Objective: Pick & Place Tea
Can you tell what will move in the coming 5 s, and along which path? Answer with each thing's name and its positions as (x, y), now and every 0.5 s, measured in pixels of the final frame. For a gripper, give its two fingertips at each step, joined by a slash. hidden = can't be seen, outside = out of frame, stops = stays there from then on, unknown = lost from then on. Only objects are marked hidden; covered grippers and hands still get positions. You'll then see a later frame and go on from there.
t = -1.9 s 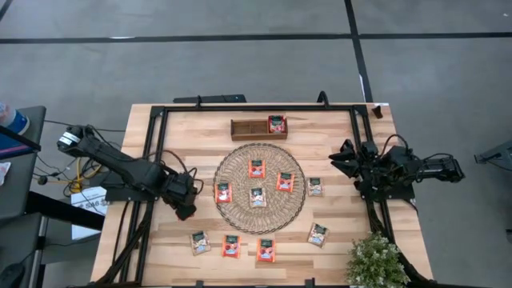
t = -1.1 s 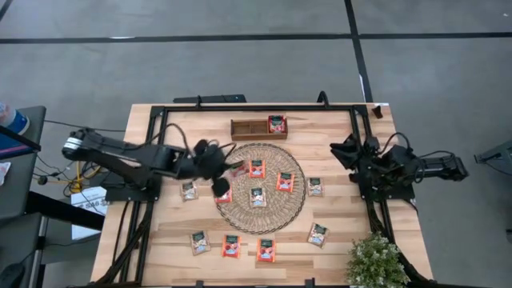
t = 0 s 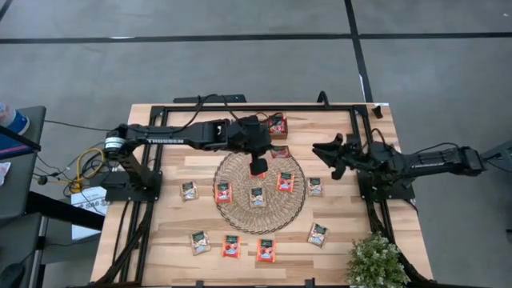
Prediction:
red tea packet: (280, 152) (278, 153) (275, 154) (275, 153) (275, 153) (275, 154) (275, 153) (275, 149) (278, 132) (275, 125) (275, 125)
robot's left gripper: (274, 146)/(274, 146) (272, 147)/(272, 147) (270, 148)/(270, 148) (270, 148)/(270, 148) (270, 148)/(270, 148) (270, 148)/(270, 148) (268, 143)/(269, 144) (264, 136)/(267, 145) (236, 146)/(239, 155) (232, 153)/(235, 160) (221, 151)/(224, 158)
robot's right gripper: (312, 150)/(312, 145) (296, 150)/(298, 141) (283, 150)/(285, 141) (278, 153)/(280, 144) (278, 149)/(279, 145) (279, 149)/(279, 148) (279, 148)/(279, 148) (279, 145)/(279, 145) (284, 128)/(284, 128) (276, 124)/(276, 124) (278, 117)/(278, 117)

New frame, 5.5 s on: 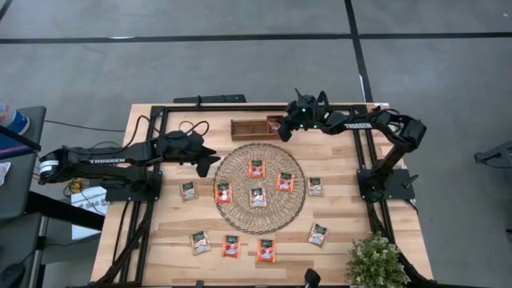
robot's right gripper: (276, 122)/(276, 122) (277, 121)/(277, 121) (277, 122)/(277, 122) (276, 124)/(277, 122) (275, 127)/(278, 123) (278, 117)/(280, 114) (275, 123)/(277, 121) (275, 122)/(276, 120) (274, 144)/(275, 141) (280, 152)/(280, 151) (279, 146)/(279, 146)

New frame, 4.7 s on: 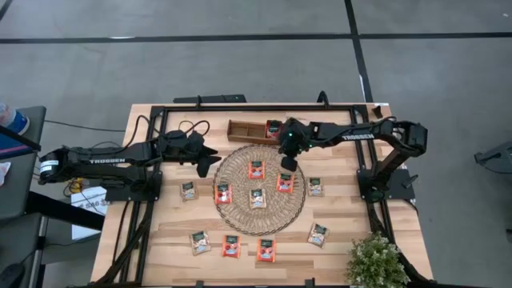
robot's right gripper: (280, 151)/(280, 151) (279, 146)/(279, 146) (281, 143)/(281, 143) (279, 155)/(279, 155) (278, 148)/(278, 148) (279, 145)/(279, 145) (281, 140)/(281, 140) (279, 149)/(279, 149) (324, 144)/(324, 144) (330, 156)/(330, 156) (326, 163)/(326, 163)

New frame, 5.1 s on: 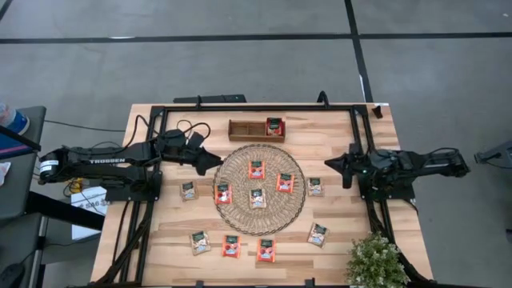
beige tea packet: (189, 190) (189, 190) (189, 190) (189, 190) (189, 190) (189, 190) (189, 190) (188, 190) (188, 190) (191, 186) (203, 173)
robot's left gripper: (222, 158)/(224, 161) (221, 160)/(222, 164) (189, 169)/(193, 176) (189, 177)/(193, 184) (187, 177)/(191, 186) (178, 178)/(184, 192) (187, 176)/(192, 190) (185, 179)/(192, 191) (188, 183)/(193, 191) (191, 182)/(193, 185) (199, 167)/(199, 167)

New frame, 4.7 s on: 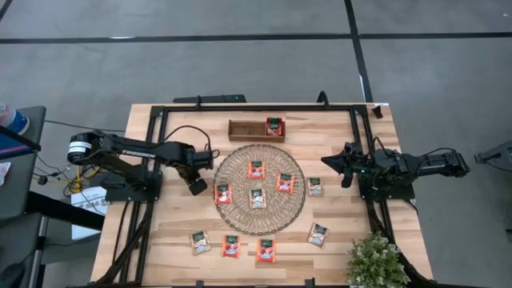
beige tea packet: (194, 183) (209, 167) (224, 155) (239, 151) (249, 147) (251, 145) (253, 143) (253, 143) (254, 142) (254, 140) (251, 126)
robot's left gripper: (194, 176)/(195, 178) (200, 163)/(200, 163) (225, 141)/(225, 141) (246, 143)/(246, 143) (248, 141)/(248, 141) (248, 136)/(248, 136) (249, 134)/(249, 134) (249, 135)/(249, 135) (250, 135)/(250, 135) (249, 131)/(250, 136) (223, 131)/(227, 141)
robot's right gripper: (321, 159)/(321, 159) (321, 161)/(321, 161) (314, 161)/(314, 160) (295, 155)/(296, 151) (270, 145)/(271, 139) (256, 142)/(257, 136) (252, 142)/(253, 136) (253, 139)/(253, 137) (254, 135)/(254, 135) (255, 133)/(255, 133) (255, 119)/(255, 119)

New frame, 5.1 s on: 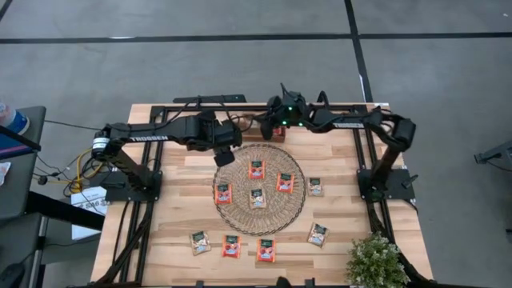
robot's left gripper: (221, 130)/(225, 140) (221, 137)/(226, 146) stops
robot's right gripper: (253, 119)/(253, 119) (255, 115)/(255, 115) (254, 119)/(254, 119) (255, 116)/(255, 116) (255, 117)/(255, 117) (254, 122)/(254, 122) (255, 122)/(255, 122) (255, 125)/(258, 123) (256, 122)/(259, 119) (258, 121)/(260, 116) (262, 118)/(264, 112)

